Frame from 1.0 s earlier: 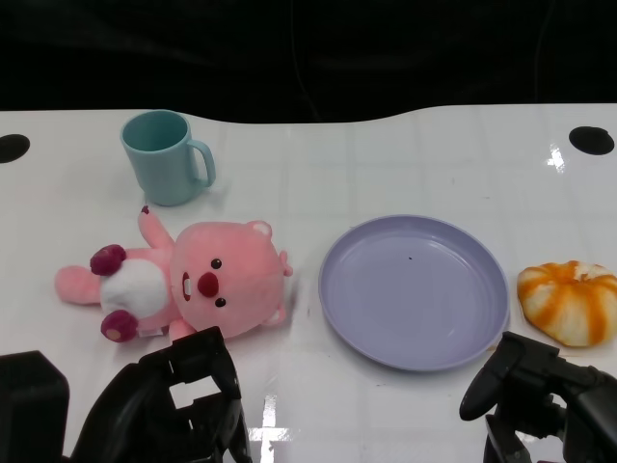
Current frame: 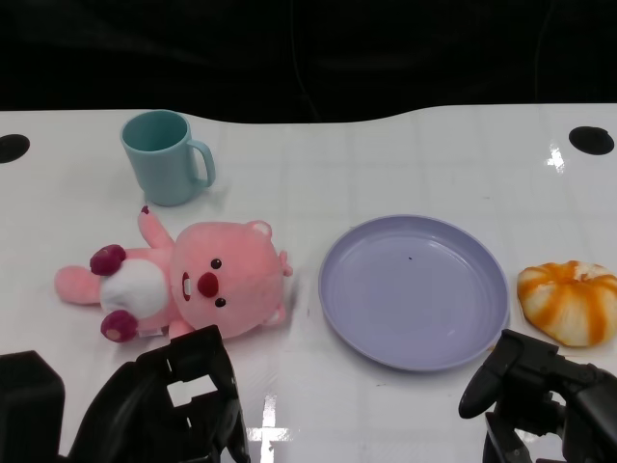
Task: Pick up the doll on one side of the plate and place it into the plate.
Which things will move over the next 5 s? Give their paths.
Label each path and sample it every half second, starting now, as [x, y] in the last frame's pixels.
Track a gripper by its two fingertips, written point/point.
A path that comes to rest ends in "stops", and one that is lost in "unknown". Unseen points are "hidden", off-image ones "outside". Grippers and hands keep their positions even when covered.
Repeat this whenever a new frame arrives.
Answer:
pink plush doll: [185, 281] [185, 281] [185, 281] [185, 281] [185, 281] [185, 281] [184, 277] [187, 280] [195, 284] [213, 259] [303, 232]
left gripper: [246, 460]/[234, 394] [243, 422]/[247, 348] [223, 356]/[231, 261] [186, 321]/[197, 206] [175, 318]/[191, 217] [164, 315]/[186, 229] [154, 309]/[172, 246] [159, 311]/[175, 251] [169, 320]/[177, 255] [192, 295]/[194, 224] [282, 267]/[287, 190]
right gripper: [489, 461]/[463, 415] [486, 461]/[460, 413] [485, 461]/[459, 413] [485, 461]/[460, 418] [487, 461]/[462, 425] [489, 461]/[463, 432] [496, 461]/[468, 445] [499, 461]/[471, 449] [501, 461]/[475, 448] [500, 461]/[473, 445] [499, 461]/[471, 442]

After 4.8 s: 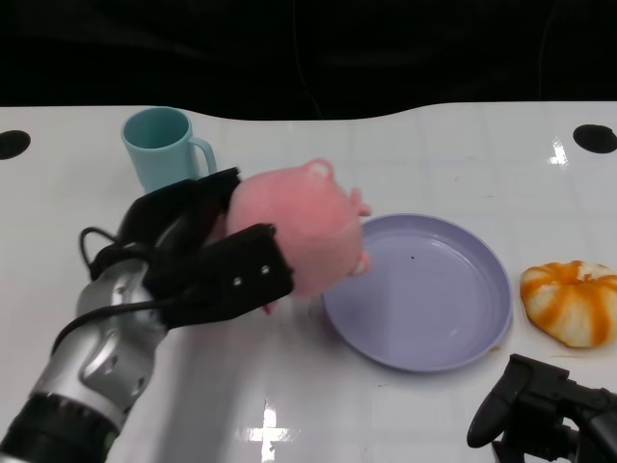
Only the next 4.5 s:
pink plush doll: [253, 242] [380, 216] [401, 237] [399, 263] [398, 279] stops
left gripper: [231, 276]/[234, 203] [357, 253]/[367, 172] [378, 268]/[389, 193] [384, 280]/[408, 187] [386, 288]/[411, 177] [369, 299]/[381, 184] [329, 341]/[336, 248] [288, 417]/[286, 342] [267, 452]/[255, 382] [262, 457]/[244, 386]
right gripper: [498, 461]/[470, 444] [499, 461]/[472, 439] [492, 461]/[463, 442] [492, 461]/[463, 438] [494, 461]/[466, 433] [495, 461]/[466, 432] [491, 461]/[463, 434] [491, 461]/[463, 433] [493, 461]/[466, 430] [496, 461]/[469, 427]

